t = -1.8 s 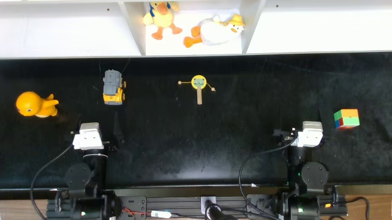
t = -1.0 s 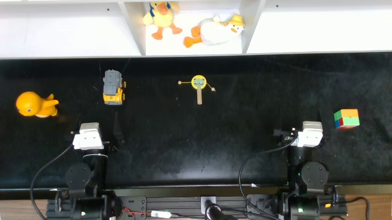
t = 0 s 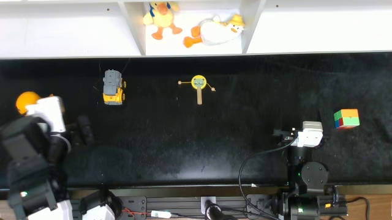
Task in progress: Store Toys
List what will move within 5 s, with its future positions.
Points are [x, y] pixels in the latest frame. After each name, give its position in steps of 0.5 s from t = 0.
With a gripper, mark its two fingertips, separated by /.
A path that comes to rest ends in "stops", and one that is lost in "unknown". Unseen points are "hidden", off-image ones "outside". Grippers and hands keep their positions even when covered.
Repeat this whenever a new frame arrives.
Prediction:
orange dinosaur toy: [37, 105] [37, 105] [37, 105] [37, 104] [34, 96] [28, 60] [32, 43] [35, 42] [37, 40] stops
robot's left gripper: [51, 124]/[87, 115] [13, 134]/[41, 115] [9, 116]/[41, 106] [17, 113]/[42, 108] [34, 106]/[37, 106] [20, 70]/[23, 69] [24, 56]/[27, 55] [25, 51]/[28, 50] [28, 51]/[30, 50] [35, 44]/[38, 42] [21, 50]/[51, 36]

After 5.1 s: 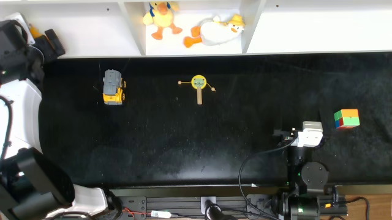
grey and yellow toy truck: [114, 87] [114, 87] [114, 87] [114, 87] [111, 90] [109, 80] [111, 46] [105, 39] stops
robot's left gripper: [21, 51]/[52, 37] [26, 76]/[58, 61] [90, 97]/[120, 89] [99, 96]/[126, 90] [104, 93]/[118, 91] [98, 86]/[113, 84] [101, 45]/[116, 43] [86, 42]/[116, 37] [87, 79]/[120, 76] [85, 110]/[118, 107] [91, 113]/[124, 113]

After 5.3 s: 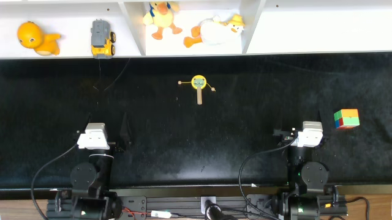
yellow rattle drum: [198, 87] [198, 87] [198, 87] [198, 87] [198, 87] [198, 87] hidden [276, 105] [272, 81] [268, 52] [265, 28]
robot's right gripper: [282, 109]/[318, 110] [281, 109]/[316, 111] [248, 115]/[279, 115] [190, 104]/[219, 102] [190, 101]/[214, 101] [195, 98]/[211, 100] [201, 103]/[205, 103] [258, 129]/[262, 130] [288, 77]/[292, 78] [269, 46]/[272, 46] [259, 51]/[288, 48]

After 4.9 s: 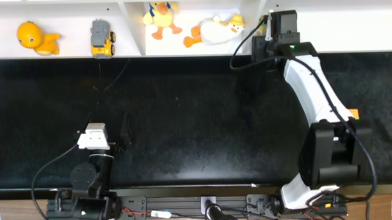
multicolored puzzle cube: [347, 119] [347, 119] [347, 119] [347, 119] [347, 119] [347, 118] [338, 107] [328, 77] [334, 38] [328, 34] [328, 34]
robot's right gripper: [258, 47]/[278, 45] [280, 106]/[313, 106] [281, 120]/[315, 121] [318, 121]/[353, 122] [339, 122]/[371, 126] [339, 120]/[359, 122] [331, 113]/[346, 115] [332, 76]/[349, 76] [329, 38]/[345, 39] [316, 52]/[348, 53] [284, 97]/[317, 98]

